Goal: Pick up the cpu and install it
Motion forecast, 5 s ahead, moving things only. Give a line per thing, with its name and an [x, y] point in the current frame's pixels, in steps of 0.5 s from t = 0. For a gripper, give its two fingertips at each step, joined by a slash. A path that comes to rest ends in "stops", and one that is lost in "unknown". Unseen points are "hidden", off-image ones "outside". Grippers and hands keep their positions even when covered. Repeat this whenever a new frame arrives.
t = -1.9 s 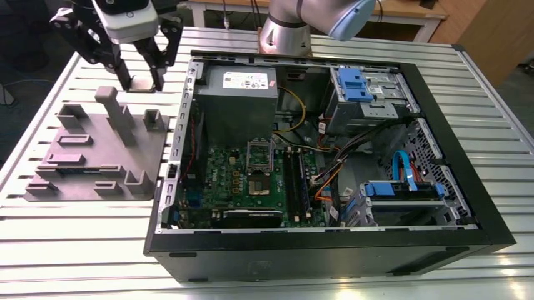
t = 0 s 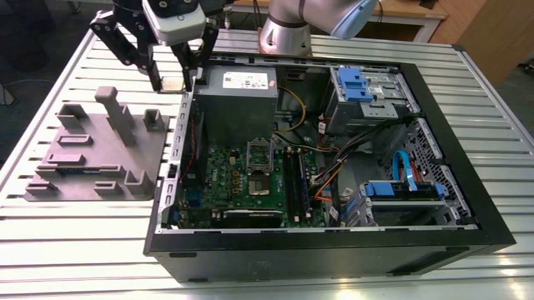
square silver CPU chip: [172, 85] [176, 85] [180, 85] [183, 85] [186, 85] [189, 85] [192, 85] [194, 86] [197, 86] stops
gripper: [188, 91]/[160, 91] [193, 91]/[165, 91] [196, 91]/[168, 91] [199, 91]/[171, 91] [202, 91]/[174, 91] [204, 91]/[177, 91] [207, 91]/[179, 91] [209, 91]/[182, 91] [211, 91]/[184, 91] stops

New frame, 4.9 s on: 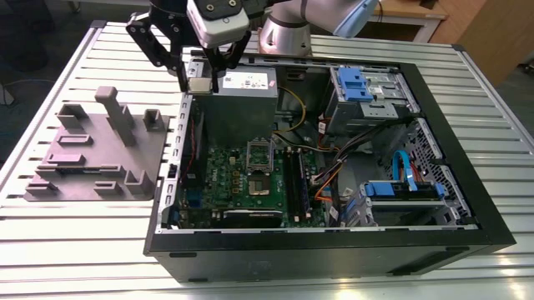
square silver CPU chip: [200, 86] [202, 86] [204, 86] [206, 86] [209, 86] [211, 86] [214, 86] [216, 86] [218, 87] stops
gripper: [215, 92]/[188, 91] [217, 92]/[190, 91] [219, 92]/[192, 91] [221, 92]/[194, 91] [224, 92]/[197, 91] [226, 92]/[199, 91] [228, 92]/[201, 92] [230, 92]/[203, 92] [232, 92]/[205, 92] stops

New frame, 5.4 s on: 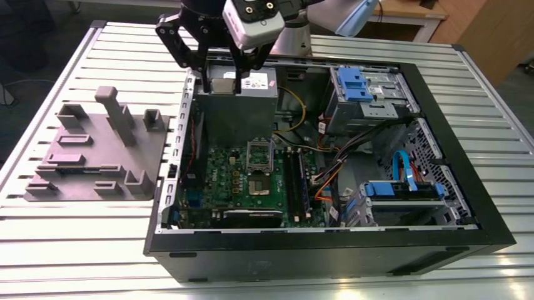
square silver CPU chip: [223, 87] [225, 87] [227, 87] [229, 87] [232, 87] [234, 87] [237, 87] [239, 87] [242, 87] [245, 88] [247, 88]
gripper: [237, 92]/[210, 92] [239, 92]/[212, 92] [240, 92]/[214, 92] [243, 92]/[216, 92] [246, 92]/[219, 92] [249, 92]/[222, 92] [251, 92]/[225, 92] [254, 93]/[227, 92] [256, 93]/[229, 92] [258, 93]/[232, 92] [261, 93]/[234, 92]

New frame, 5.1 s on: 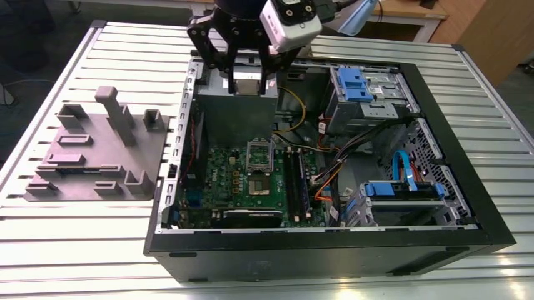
square silver CPU chip: [247, 88] [250, 88] [252, 88] [255, 88] [257, 88] [260, 88] [262, 88] stops
gripper: [261, 93]/[235, 92] [263, 93]/[237, 92] [266, 93]/[240, 92] [269, 93]/[242, 92] [271, 93]/[245, 92] [273, 93]/[247, 92] [276, 93]/[250, 93] stops

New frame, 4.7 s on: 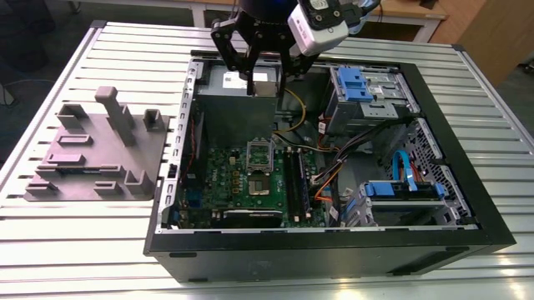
square silver CPU chip: [265, 89] [265, 92] [265, 94] [265, 95] [264, 97] [264, 99] [264, 101] [264, 102] stops
gripper: [279, 95]/[253, 94] [279, 97]/[253, 96] [279, 100]/[253, 99] [279, 100]/[253, 100] [279, 102]/[253, 101] [279, 104]/[253, 103] [278, 106]/[253, 105] [278, 108]/[253, 107] stops

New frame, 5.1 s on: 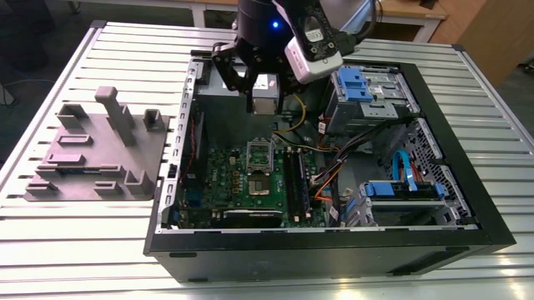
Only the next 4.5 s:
square silver CPU chip: [264, 107] [264, 108] [264, 111] [264, 116] [263, 121] [263, 126] [263, 132] [263, 136] [263, 140] [264, 143]
gripper: [278, 112]/[253, 111] [278, 113]/[253, 112] [277, 115]/[252, 115] [277, 121]/[252, 121] [277, 129]/[253, 129] [277, 134]/[252, 133] [276, 137]/[252, 136] [276, 141]/[253, 139] [277, 145]/[254, 144] [277, 148]/[255, 148]

